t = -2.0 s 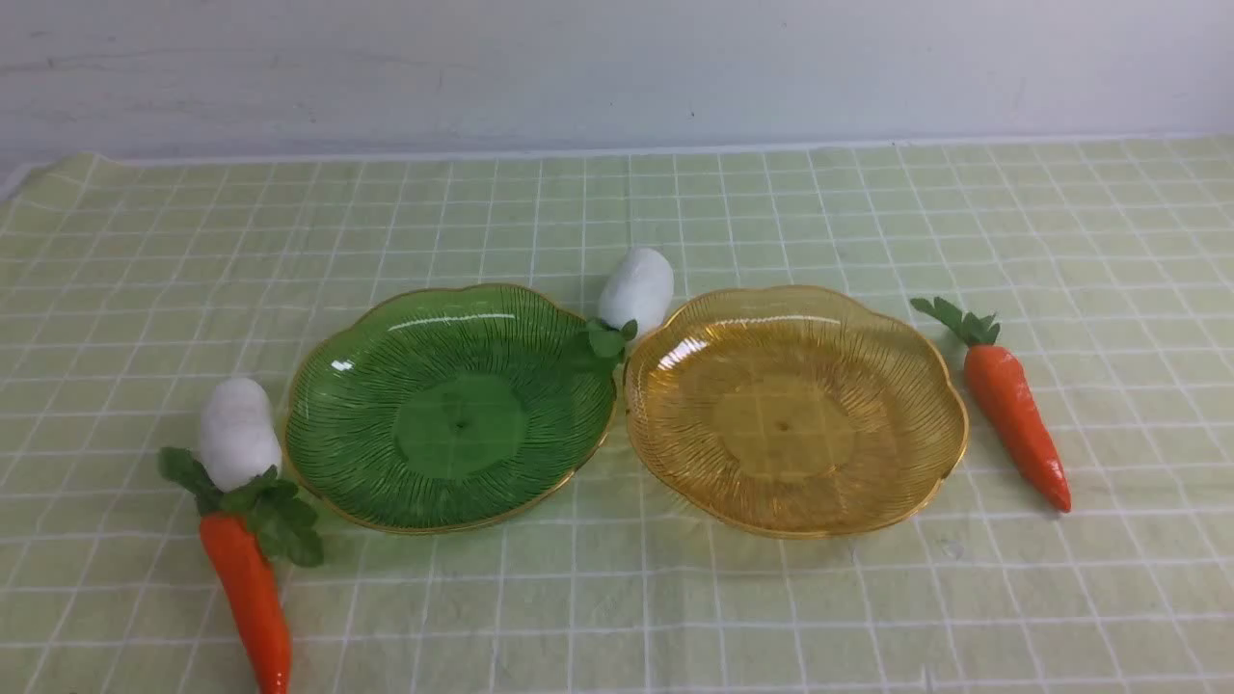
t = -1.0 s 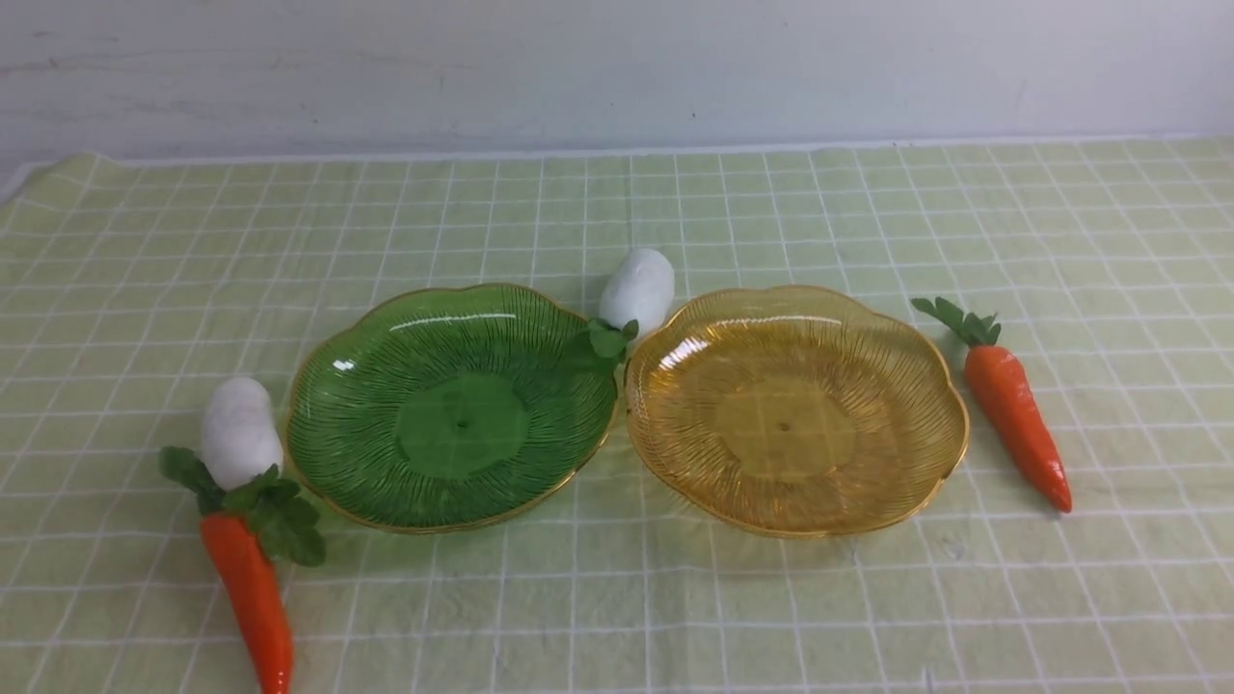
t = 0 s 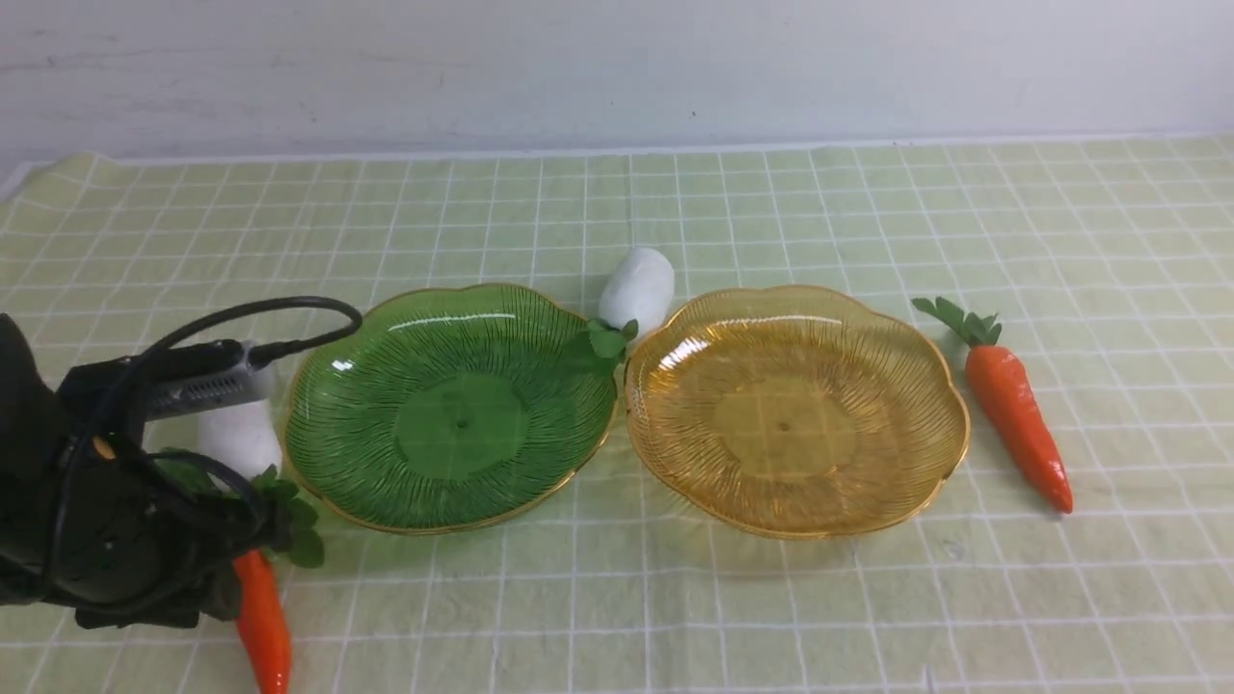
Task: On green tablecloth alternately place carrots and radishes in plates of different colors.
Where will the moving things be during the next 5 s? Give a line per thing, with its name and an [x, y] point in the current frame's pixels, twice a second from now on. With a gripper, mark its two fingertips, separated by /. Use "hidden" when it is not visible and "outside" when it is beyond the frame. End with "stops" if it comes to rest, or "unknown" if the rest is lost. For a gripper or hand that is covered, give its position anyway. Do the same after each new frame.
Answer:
orange toy carrot: [237, 574] [237, 574] [127, 542] [270, 454] [413, 366] [432, 386] [443, 417] [432, 418] stops
orange toy carrot: [1006, 403] [1006, 403] [1006, 403] [1014, 402] [1022, 401] [890, 262] [543, 300] [484, 399] stops
white toy radish: [253, 465] [253, 465] [256, 443] [256, 443] [256, 443] [256, 443] [256, 443] [254, 445] [242, 455] [389, 444] [575, 428]
robot's left gripper: [199, 607]/[233, 601] [226, 642]/[294, 626] [112, 602]/[155, 594] [245, 382]/[282, 375] [396, 415]/[424, 413] [402, 424]/[451, 424] [214, 332]/[216, 331] [154, 369]/[197, 353] [197, 419]/[255, 393] [180, 320]/[235, 299] [664, 257]/[718, 261]
robot's right gripper: outside [1210, 446]/[1210, 446] outside [1124, 341]/[1185, 345] [1016, 439]/[1066, 439] [866, 271]/[894, 275] [522, 343]/[549, 345] [504, 361]/[567, 353] [568, 175]/[634, 175] [642, 246]/[703, 243] [858, 66]/[861, 66]

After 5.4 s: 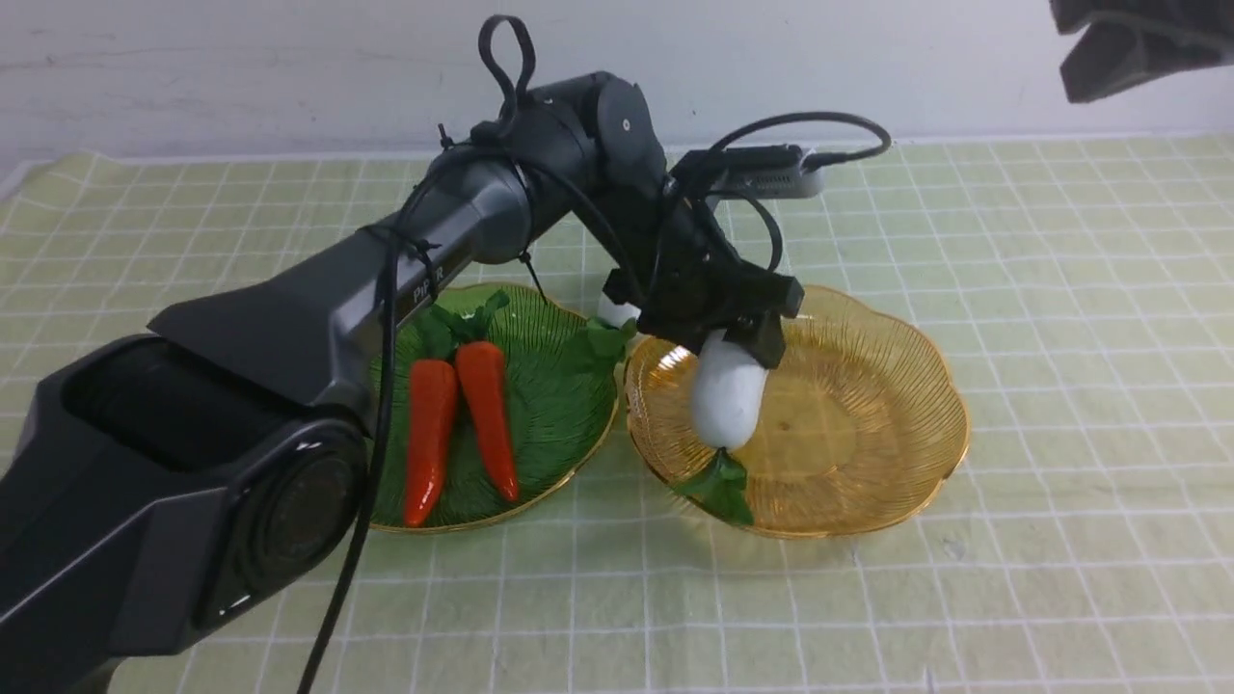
white toy radish: [630, 301] [630, 301] [626, 308] [612, 303] [674, 262] [748, 316] [821, 395] [860, 438] stops
robot's left gripper: [723, 349]/[774, 355] [604, 247]/[682, 250] [598, 275]/[664, 280] [609, 304]/[658, 306] [663, 221]/[718, 221] [806, 365]/[864, 383] [795, 312]/[846, 324] [707, 72]/[707, 72] [375, 456]/[375, 456] [19, 588]/[19, 588] outside
robot's right gripper: [1079, 88]/[1079, 88] [1056, 179]/[1056, 179] [1051, 177]/[1051, 177] [1050, 179]/[1050, 179] [1082, 140]/[1082, 140] [1171, 69]/[1171, 69] outside outside outside stops

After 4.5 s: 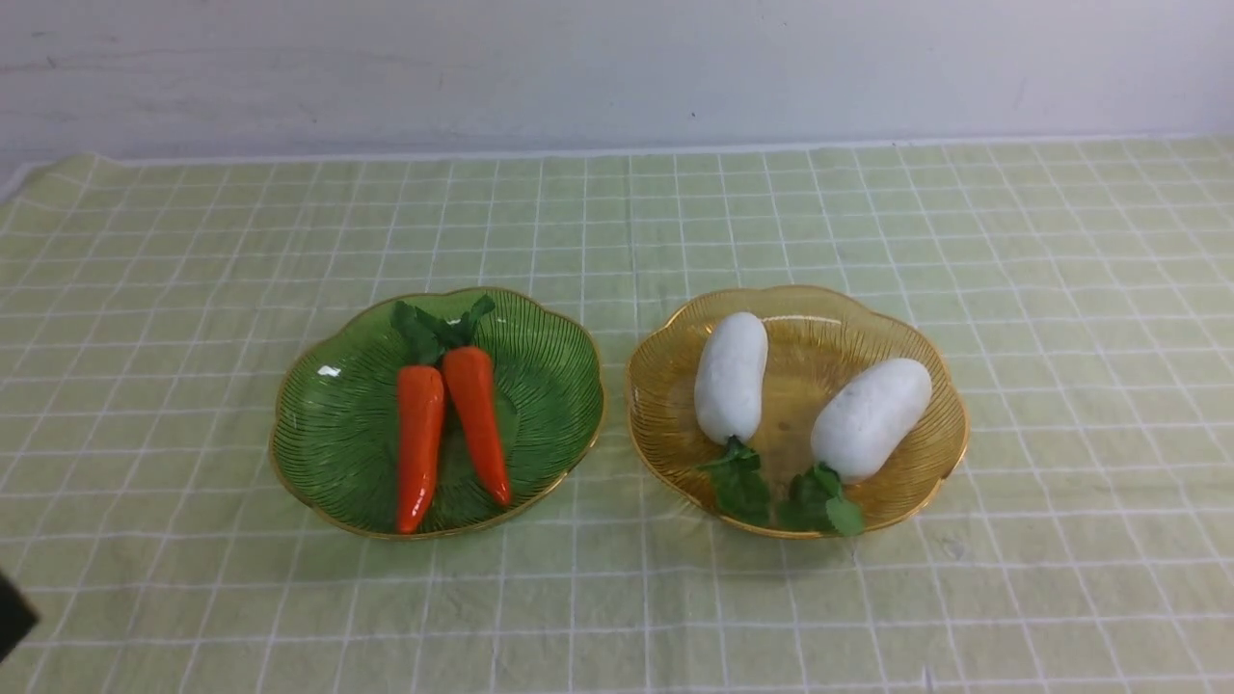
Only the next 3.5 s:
robot's left gripper: [19, 588]/[19, 588] outside [95, 683]/[95, 683] outside stops

